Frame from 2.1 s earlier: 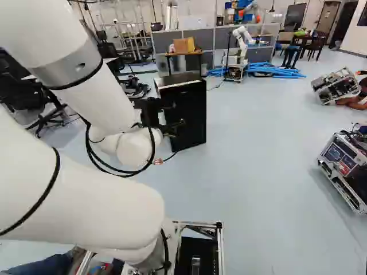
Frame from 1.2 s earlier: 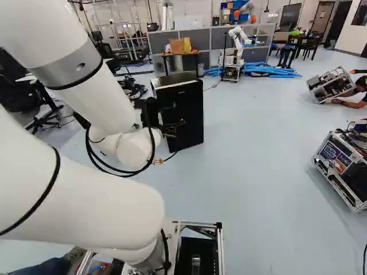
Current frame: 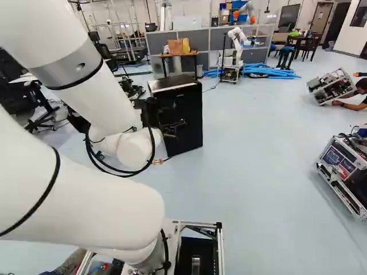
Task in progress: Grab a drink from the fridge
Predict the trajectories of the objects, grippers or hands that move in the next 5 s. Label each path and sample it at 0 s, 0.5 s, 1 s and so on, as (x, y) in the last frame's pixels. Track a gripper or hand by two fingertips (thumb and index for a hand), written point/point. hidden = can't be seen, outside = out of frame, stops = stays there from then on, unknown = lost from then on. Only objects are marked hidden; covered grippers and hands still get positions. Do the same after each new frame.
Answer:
black mini fridge door: (181, 119) (179, 121) (179, 123) (178, 125) (181, 127) (187, 128) (192, 131) (197, 134) (203, 136) (208, 139) (213, 141)

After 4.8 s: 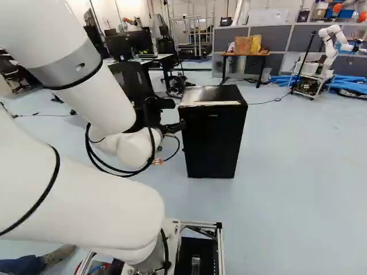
black mini fridge door: (212, 140) (213, 142) (213, 144) (208, 146) (205, 147) stops
black gripper with orange fingertips: (158, 113)/(184, 121) (158, 113)/(184, 121) (158, 113)/(184, 121) (158, 113)/(184, 121) (158, 113)/(184, 121) (157, 113)/(183, 121) (155, 114)/(181, 122) (153, 115)/(178, 124) (150, 117)/(175, 125) (147, 118)/(173, 127) (146, 119)/(170, 128)

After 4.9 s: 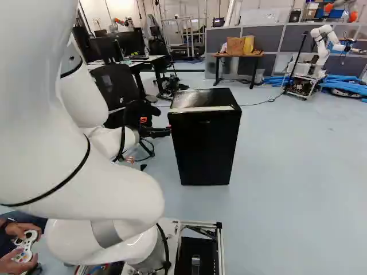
white game controller: (25, 247) (24, 249) (21, 254) stops
black gripper with orange fingertips: (146, 119)/(170, 128) (145, 119)/(168, 128) (145, 121)/(166, 129) (145, 121)/(164, 130) (150, 121)/(166, 130) (154, 120)/(169, 129) (158, 118)/(172, 128) (162, 117)/(175, 127) (166, 116)/(178, 126) stops
human hand on the left: (24, 250)/(37, 254) (21, 252)/(36, 257) (18, 258)/(33, 262) stops
human hand on the right: (25, 239)/(38, 240) (24, 241)/(38, 242) (20, 246)/(35, 246) (20, 247)/(35, 246) (20, 246)/(36, 246) (19, 247)/(36, 246) (18, 248)/(36, 246) (16, 248)/(35, 246) stops

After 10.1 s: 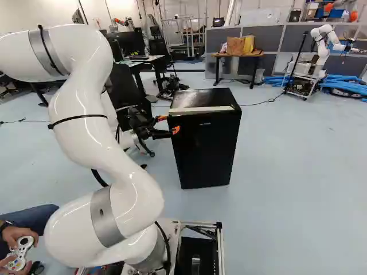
black mini fridge door: (205, 150) (205, 149) (205, 149) (205, 151) (205, 152) (206, 154) (207, 158) (211, 161) (215, 165) (221, 168) (227, 171)
black gripper with orange fingertips: (168, 117)/(179, 127) (170, 116)/(182, 127) (172, 116)/(183, 128) (173, 119)/(184, 131) (174, 121)/(185, 134) (174, 124)/(186, 139) (179, 129)/(189, 145) (188, 136)/(194, 155) (199, 143)/(199, 164) (212, 148)/(205, 173) (225, 153)/(211, 180)

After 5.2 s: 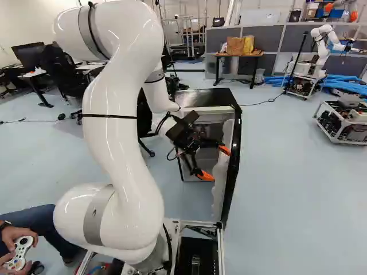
black mini fridge door: (231, 171) (239, 172) (249, 172) (257, 171) stops
black gripper with orange fingertips: (231, 154)/(215, 180) (245, 154)/(225, 178) (260, 153)/(238, 176) (270, 151)/(249, 174) (270, 148)/(254, 172) (265, 145)/(258, 171) (255, 140)/(257, 166) (240, 138)/(249, 160) (225, 136)/(240, 154) (212, 133)/(232, 147) (202, 130)/(225, 141)

